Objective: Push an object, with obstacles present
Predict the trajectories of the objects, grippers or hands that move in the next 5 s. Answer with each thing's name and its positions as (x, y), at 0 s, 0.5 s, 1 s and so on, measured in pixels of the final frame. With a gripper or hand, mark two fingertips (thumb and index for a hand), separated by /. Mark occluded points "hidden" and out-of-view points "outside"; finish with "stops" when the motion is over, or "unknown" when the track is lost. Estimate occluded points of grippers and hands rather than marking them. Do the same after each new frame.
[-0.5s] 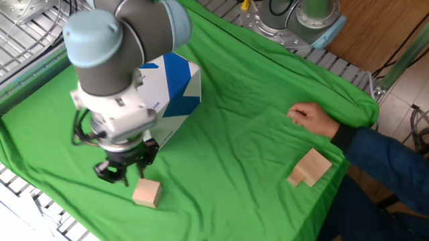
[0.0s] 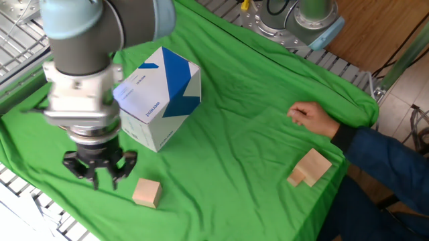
wooden cube: (147, 193) (147, 193) (147, 193) (147, 193) (155, 183) (163, 173) (170, 165) (177, 163) (183, 161) stops
human hand on the left: outside outside outside (290, 218)/(285, 207) (285, 217)/(281, 208) (280, 215)/(276, 209) (276, 214)/(273, 210) stops
gripper: (116, 185)/(98, 185) (112, 203)/(97, 197) (125, 211)/(111, 203) (134, 213)/(120, 205) (142, 198)/(129, 191) (152, 183)/(140, 177) (164, 175)/(153, 168) (173, 173)/(163, 166) (179, 170)/(170, 163) (183, 166)/(174, 159) (157, 147)/(157, 147)

